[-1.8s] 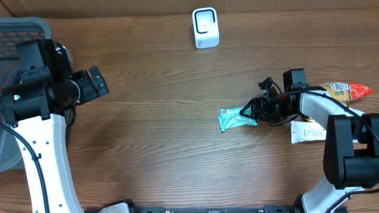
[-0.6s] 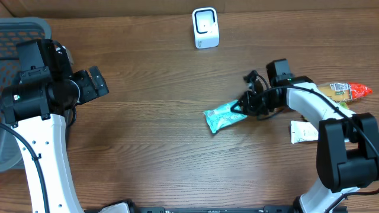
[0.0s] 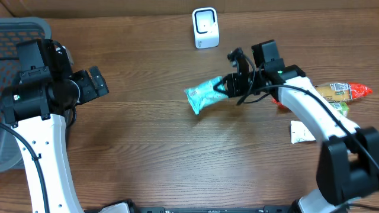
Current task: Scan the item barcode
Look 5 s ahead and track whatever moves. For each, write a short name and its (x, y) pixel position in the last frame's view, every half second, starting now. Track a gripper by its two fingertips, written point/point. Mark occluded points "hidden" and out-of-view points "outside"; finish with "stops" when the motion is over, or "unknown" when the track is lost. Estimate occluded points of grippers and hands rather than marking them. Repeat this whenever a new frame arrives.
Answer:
teal wipes packet: (206, 94) (208, 81) (208, 48) (204, 4) (204, 2) (207, 5) (208, 12) (209, 13) (207, 20) (215, 23) (259, 45)
robot's right gripper: (215, 87)/(215, 87) (219, 76)/(220, 76) (217, 36)/(217, 36) (215, 15)/(215, 15) (210, 7)/(210, 7) (209, 4)/(209, 4) (206, 12)/(206, 12) (208, 13)/(208, 13) (207, 18)/(207, 18) (215, 16)/(215, 16) (272, 45)/(272, 45)

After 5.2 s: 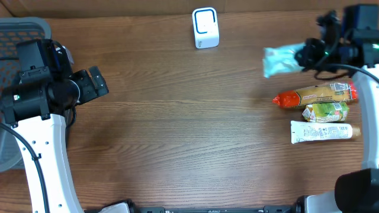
teal wipes packet: (285, 60) (316, 98) (322, 104) stops
robot's right gripper: (298, 59)/(298, 59) (328, 96)/(336, 102) (305, 83)/(325, 99) (243, 96)/(266, 94) (244, 81)/(273, 74) (268, 78)/(305, 66) (267, 71)/(304, 60) (284, 44)/(327, 32) (292, 96)/(332, 89) (287, 116)/(325, 109) (278, 121)/(311, 115)

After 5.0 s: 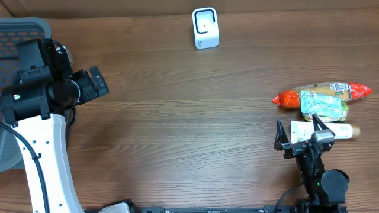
robot's left gripper: (69, 95)/(102, 82) (69, 95)/(102, 82) (69, 95)/(102, 82) (70, 98)/(103, 84) (56, 99)/(94, 87) (60, 96)/(99, 88) (83, 90)/(120, 92) (102, 100)/(136, 107) (100, 118)/(134, 120) (103, 124)/(135, 126) (104, 124)/(137, 125)

